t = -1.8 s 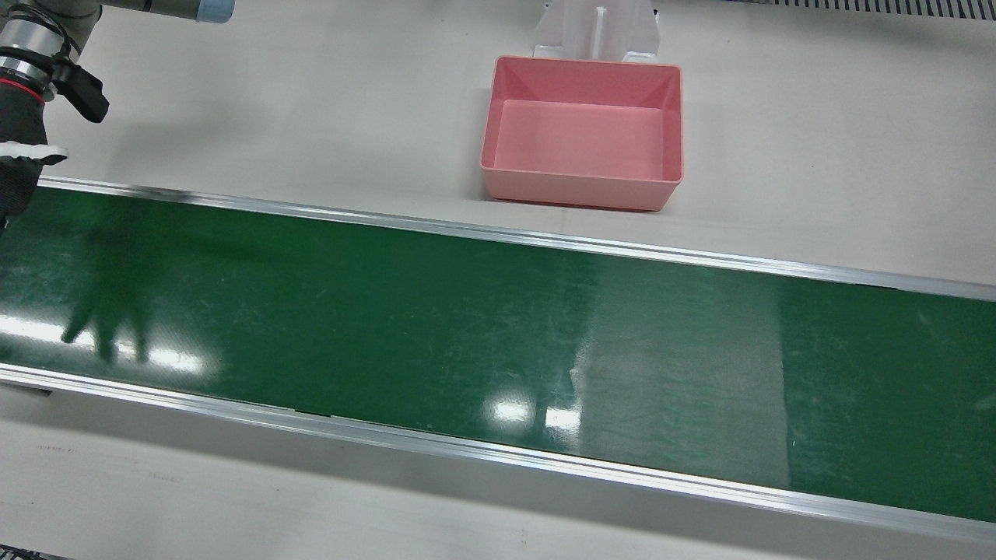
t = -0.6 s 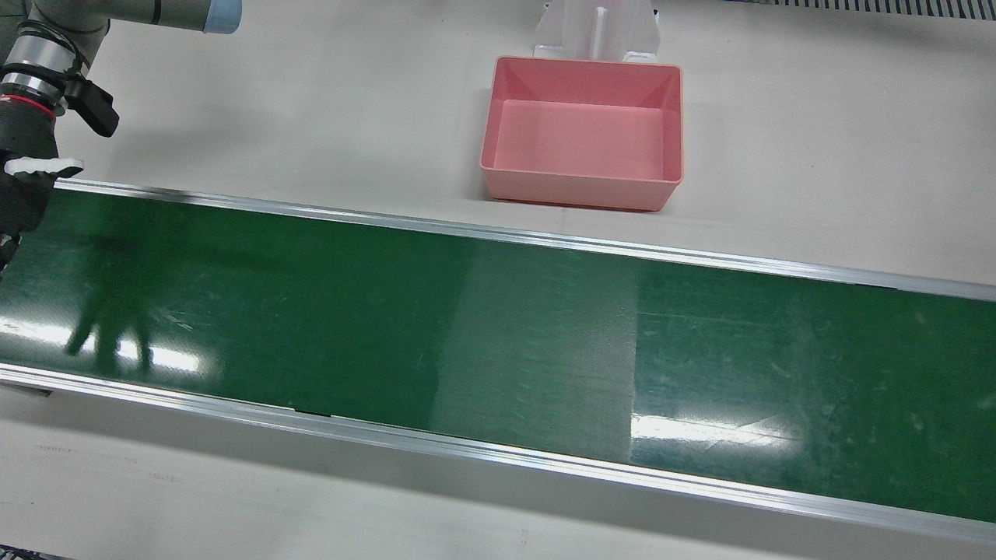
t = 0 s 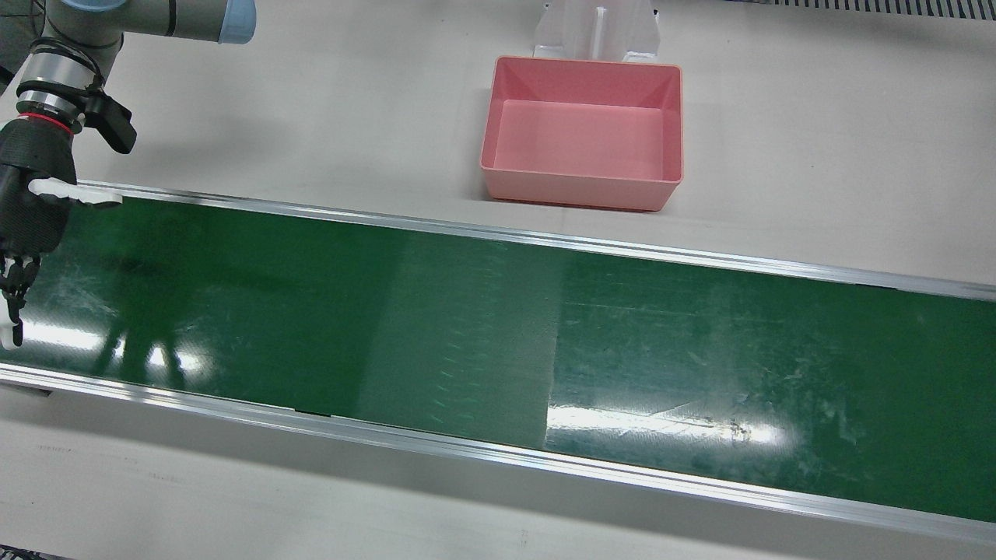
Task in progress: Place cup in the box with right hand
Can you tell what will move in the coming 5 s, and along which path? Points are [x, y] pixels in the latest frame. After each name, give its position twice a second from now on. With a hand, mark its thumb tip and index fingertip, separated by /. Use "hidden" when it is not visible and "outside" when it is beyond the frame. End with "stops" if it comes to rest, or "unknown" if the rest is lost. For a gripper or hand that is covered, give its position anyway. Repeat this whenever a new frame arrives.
light blue plastic cup: hidden [994, 383] [949, 373] [886, 361] [813, 349] [737, 338] [661, 327] [587, 318] [512, 309] [442, 300] [375, 291]
five-fingered robot hand: [121, 199]/[17, 344] [150, 197]/[57, 345] [169, 197]/[82, 340] [186, 197]/[102, 332] [196, 198]/[115, 331] [205, 199]/[126, 332] [215, 201]/[138, 334] [230, 207]/[155, 337] [244, 213]/[172, 340] [252, 216]/[181, 342] [258, 218]/[189, 343]

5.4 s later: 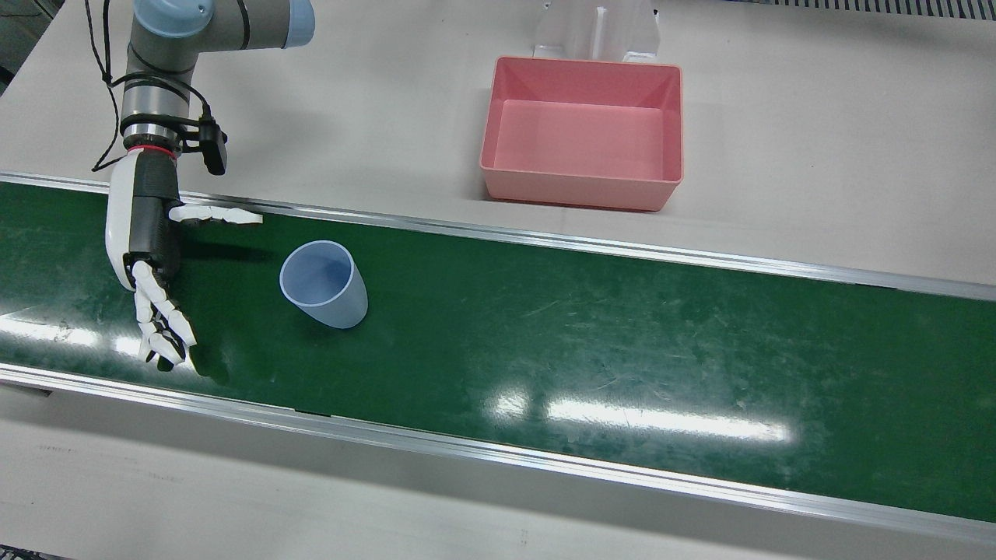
light blue plastic cup: [324, 285] [266, 277] [209, 268] [183, 232] [188, 166] [411, 87] [531, 48] [547, 74] [540, 117] [535, 149] [534, 149]
five-fingered robot hand: [263, 219]/[195, 344] [252, 232]/[196, 337] [242, 244]/[197, 330] [237, 214]/[204, 294] [237, 140]/[218, 229] [449, 58]/[457, 138] [544, 14]/[575, 91] [549, 4]/[587, 84] [538, 2]/[578, 86] [484, 10]/[514, 103] [303, 50]/[286, 164]

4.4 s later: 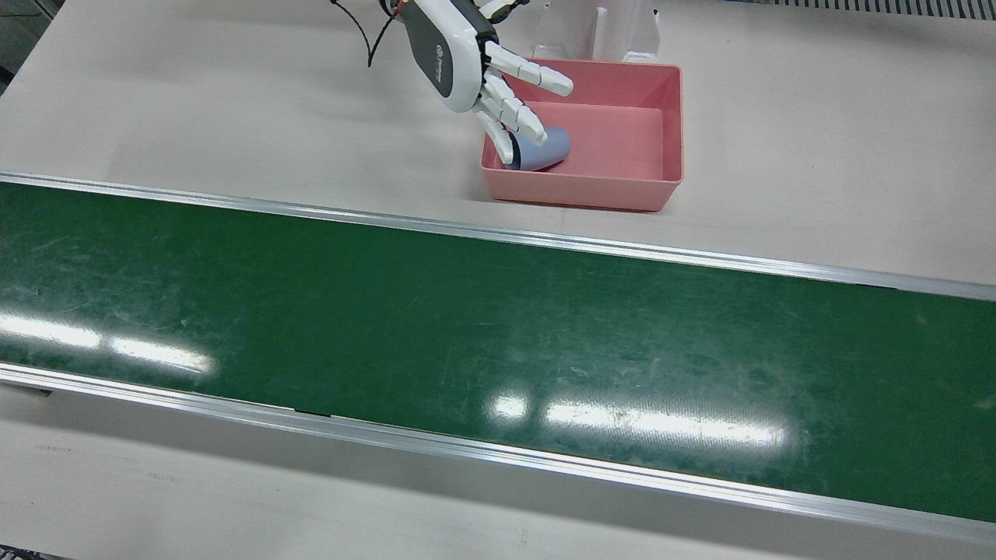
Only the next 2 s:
five-fingered robot hand: [529, 0]/[571, 87] [349, 40]/[343, 149] [168, 80]/[114, 210] [78, 100]/[0, 241] outside

